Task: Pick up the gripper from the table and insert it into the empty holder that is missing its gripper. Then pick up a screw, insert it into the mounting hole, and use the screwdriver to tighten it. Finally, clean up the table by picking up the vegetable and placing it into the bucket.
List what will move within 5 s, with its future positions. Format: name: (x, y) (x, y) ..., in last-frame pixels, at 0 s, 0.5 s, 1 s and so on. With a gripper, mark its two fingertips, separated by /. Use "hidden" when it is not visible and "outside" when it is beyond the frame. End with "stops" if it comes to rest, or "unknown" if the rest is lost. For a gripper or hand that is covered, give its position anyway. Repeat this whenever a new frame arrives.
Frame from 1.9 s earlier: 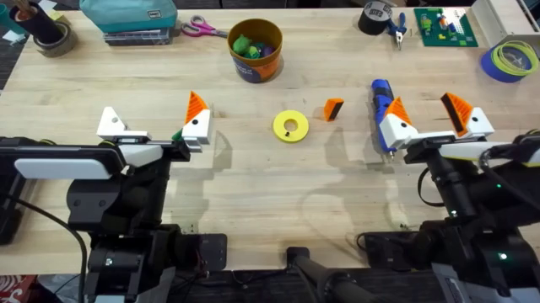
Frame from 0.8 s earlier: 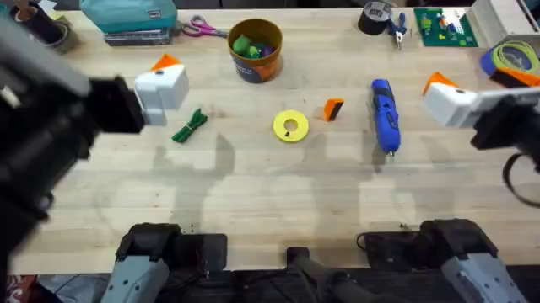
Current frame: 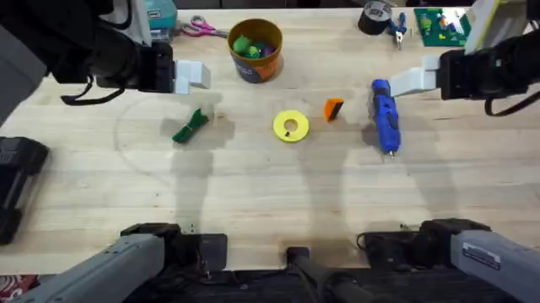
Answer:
green cable bundle: (190, 125) (190, 125) (190, 125) (189, 125) (182, 120) (177, 117) stops
left gripper: (114, 74)/(200, 84) (136, 75)/(201, 120) (148, 83)/(203, 132) (156, 92)/(203, 136) (165, 98)/(191, 125) (165, 85)/(186, 106) (141, 41)/(169, 65) (84, 13)/(140, 39) (58, 19)/(158, 37) outside outside
right gripper: (393, 93)/(456, 93) (392, 91)/(455, 90) (392, 90)/(455, 89) (392, 90)/(455, 89) (392, 90)/(455, 89) (392, 90)/(455, 89) (392, 90)/(455, 89) (392, 90)/(455, 89) (392, 90)/(455, 89) (396, 111)/(455, 110) (401, 137)/(454, 135)

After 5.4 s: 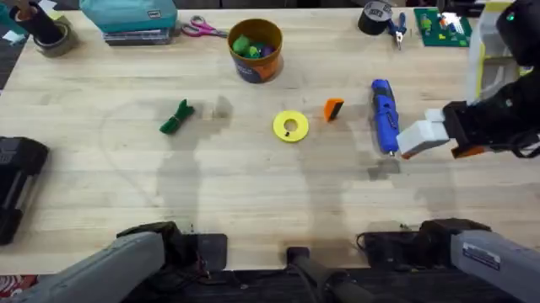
left gripper: outside outside (82, 39)/(191, 45) (112, 82)/(208, 87) (123, 91)/(214, 98) (149, 97)/(232, 114) (174, 102)/(250, 131) (199, 109)/(266, 151) (207, 112)/(270, 158) stops
right gripper: (404, 157)/(454, 156) (404, 157)/(454, 156) (404, 157)/(454, 156) (404, 157)/(454, 156) (404, 157)/(454, 156) (404, 157)/(454, 156) (404, 157)/(454, 156) (404, 157)/(454, 156) (404, 157)/(454, 156) (404, 157)/(454, 156) (395, 141)/(448, 139)

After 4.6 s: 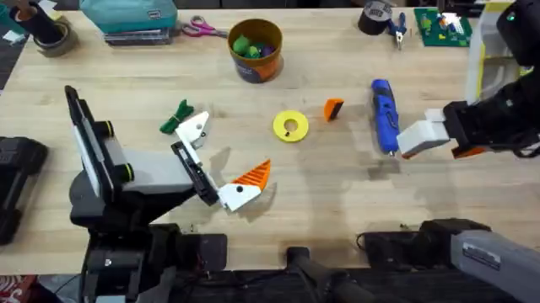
orange gripper finger piece: (333, 109) (333, 109) (333, 109) (333, 109) (333, 109) (333, 109) (333, 109) (333, 109) (332, 109) (332, 109) (335, 94)
right gripper: (404, 157)/(454, 156) (393, 137)/(446, 135) (382, 117)/(439, 114) (366, 101)/(423, 97) (344, 90)/(396, 85) (331, 95)/(378, 88) (323, 107)/(366, 99) (320, 109)/(355, 101) (324, 108)/(346, 104) (330, 109)/(340, 108) (333, 93)/(343, 93)

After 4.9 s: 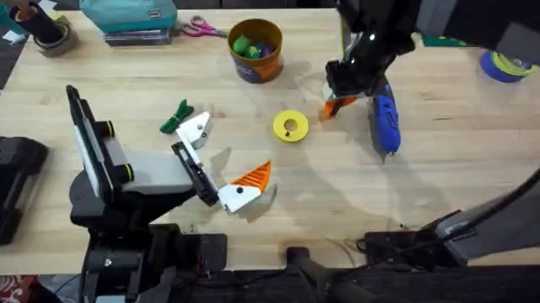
orange gripper finger piece: (333, 105) (343, 47) (308, 24) (278, 35) (274, 67) (259, 91) (245, 112) (243, 126) (241, 133) (234, 133) (227, 134)
right gripper: (332, 105)/(341, 104) (338, 43)/(349, 49) (302, 20)/(310, 32) (275, 32)/(281, 43) (272, 65)/(279, 76) (259, 88)/(265, 98) (246, 106)/(251, 116) (245, 120)/(250, 129) (242, 128)/(248, 136) (235, 127)/(240, 136) (229, 128)/(235, 137)

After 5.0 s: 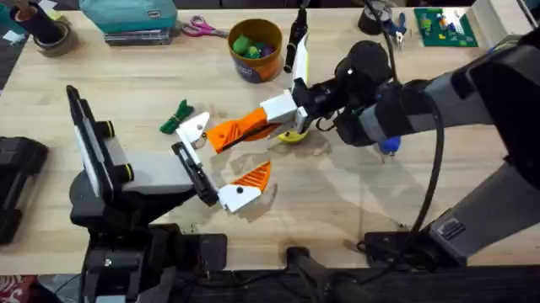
orange gripper finger piece: (227, 134) (226, 133) (224, 133) (221, 132) (217, 130) stops
right gripper: (229, 128)/(235, 137) (228, 127)/(233, 137) (227, 127)/(232, 137) (224, 127)/(229, 136) (220, 123)/(225, 133) (215, 121)/(220, 130) (211, 118)/(216, 128) (209, 118)/(214, 128) (209, 118)/(215, 128) (210, 116)/(218, 130) (212, 113)/(222, 133)

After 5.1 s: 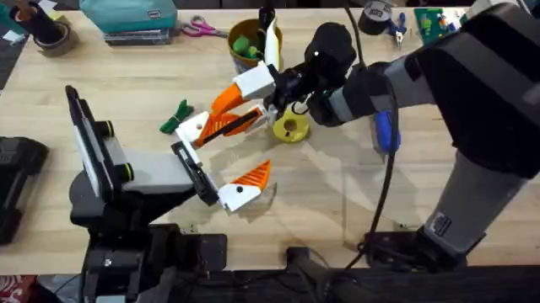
right gripper: (212, 113)/(223, 134) (219, 109)/(230, 129) (222, 112)/(230, 126) (221, 117)/(227, 126) (222, 116)/(228, 125) (218, 117)/(225, 127) (216, 112)/(225, 131) (221, 95)/(230, 121) (279, 71)/(288, 99) (333, 88)/(367, 97) (336, 127)/(386, 120)

